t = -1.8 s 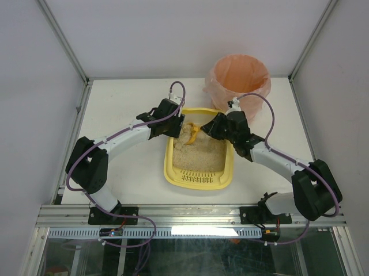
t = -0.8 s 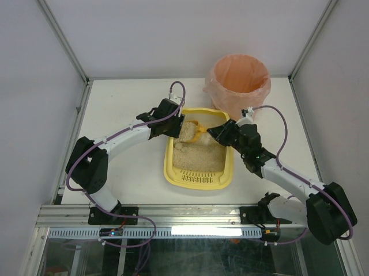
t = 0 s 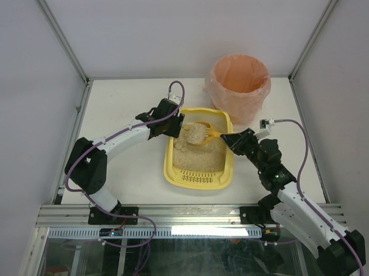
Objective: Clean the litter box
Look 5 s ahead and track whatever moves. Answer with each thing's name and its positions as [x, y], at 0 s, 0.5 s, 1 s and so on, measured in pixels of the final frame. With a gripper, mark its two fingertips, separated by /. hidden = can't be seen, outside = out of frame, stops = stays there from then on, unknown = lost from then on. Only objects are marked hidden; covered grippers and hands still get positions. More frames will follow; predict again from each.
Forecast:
orange slotted scoop: [205, 134] [212, 133] [214, 131] [215, 129] [210, 131] [202, 136] [201, 133] [188, 132] [189, 131] [196, 132] [202, 131]
robot's right gripper: [222, 135]/[223, 135] [230, 139]/[230, 140] [229, 140]/[229, 141] [235, 137]/[235, 138] [232, 137]/[232, 139] [216, 132]/[218, 133] [210, 130]/[212, 130] [196, 131]/[198, 132] [201, 130]/[202, 131] [208, 131]/[209, 132] [215, 128]/[217, 129]

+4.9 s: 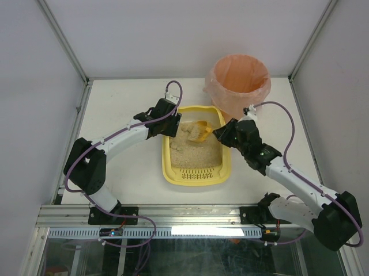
orange slotted scoop: [204, 131] [195, 130] [186, 129] [186, 130] [189, 130] [194, 124] [197, 125] [196, 126] [195, 123] [195, 122] [196, 120]
robot's right gripper: [214, 131]/[216, 132] [209, 126]/[211, 127] [192, 130]/[194, 130] [196, 136]/[198, 137] [200, 137]/[202, 137] [204, 135]/[205, 136] [207, 124]/[209, 125] [204, 127]/[206, 127] [200, 118]/[202, 119] [200, 111]/[202, 111] [204, 111]/[206, 112]

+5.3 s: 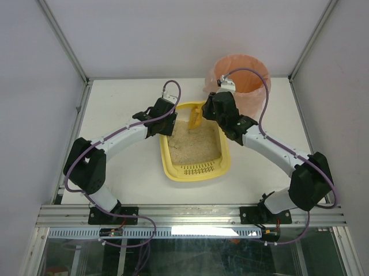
orange slotted scoop: [197, 117] [197, 124] [189, 126] [184, 128] [185, 130] [190, 127] [194, 125] [196, 126] [193, 131] [188, 136] [183, 137]
robot's right gripper: [204, 107]/[206, 107] [202, 112]/[204, 112] [194, 117]/[196, 117] [192, 122]/[193, 123] [195, 127]/[197, 128] [197, 123]/[198, 124] [201, 121]/[203, 122] [206, 116]/[208, 116] [202, 124]/[204, 124] [192, 131]/[194, 132] [189, 133]/[191, 134]

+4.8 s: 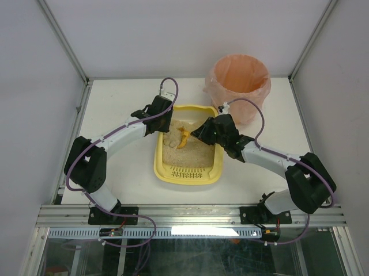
orange slotted scoop: [183, 137] [182, 136] [184, 136] [189, 137] [199, 134] [201, 133] [201, 133] [200, 133] [198, 143] [189, 141] [179, 139]
robot's right gripper: [191, 134]/[193, 135] [190, 133]/[191, 134] [194, 132]/[196, 133] [201, 132]/[202, 133] [220, 137]/[220, 138] [221, 138]/[222, 139] [222, 136]/[223, 137] [218, 134]/[219, 135] [206, 139]/[208, 140] [196, 139]/[198, 140] [186, 140]/[187, 141]

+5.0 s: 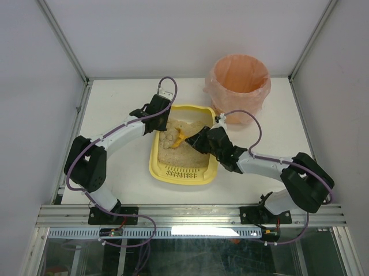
yellow litter box: [185, 145] [186, 146] [186, 146] [186, 146] [186, 146] [186, 146] [188, 146] [192, 147] [195, 148] stops
orange slotted scoop: [178, 139] [185, 137] [192, 137] [200, 132] [201, 132] [202, 132] [203, 134] [204, 137] [204, 140] [201, 139] [198, 136]
beige litter clump: [164, 137] [166, 137] [165, 136] [165, 136] [165, 136] [165, 136] [167, 136] [171, 136] [175, 137] [180, 136] [186, 134]
robot's left gripper: [161, 125]/[164, 126] [163, 125]/[166, 126] [163, 126]/[166, 126] [162, 126]/[169, 128] [159, 123]/[171, 125] [156, 137]/[165, 138] [161, 145]/[168, 146] [167, 148]/[173, 149] stops
robot's right gripper: [186, 140]/[187, 141] [197, 138]/[199, 139] [208, 142]/[210, 143] [216, 141]/[216, 142] [220, 141]/[220, 142] [221, 140]/[221, 141] [221, 139]/[222, 140] [226, 127]/[227, 128] [215, 139]/[217, 139] [199, 142]/[201, 142] [201, 147]/[203, 148]

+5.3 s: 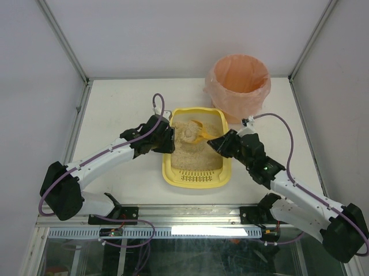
orange slotted scoop: [196, 133] [204, 135] [205, 134] [206, 133] [205, 135] [203, 135] [201, 135] [200, 134] [199, 135] [210, 123] [226, 105]
beige litter clump: [189, 133] [196, 134] [198, 132] [200, 131] [199, 132] [198, 132] [196, 132] [194, 130] [193, 132] [205, 119] [221, 100]
robot's left gripper: [166, 148]/[174, 149] [163, 140]/[177, 141] [150, 117]/[166, 117] [150, 110]/[170, 109] [158, 100]/[177, 93] [178, 93]/[195, 84] [187, 96]/[205, 87] [188, 92]/[205, 83] [189, 90]/[206, 80] [196, 90]/[213, 82] [191, 92]/[210, 85]
robot's right gripper: [208, 141]/[210, 142] [219, 145]/[220, 146] [219, 145]/[220, 146] [222, 144]/[222, 145] [220, 148]/[220, 149] [219, 148]/[219, 149] [218, 147]/[218, 148] [218, 147]/[218, 147] [218, 149]/[218, 150] [218, 149]/[219, 150] [225, 139]/[225, 139]

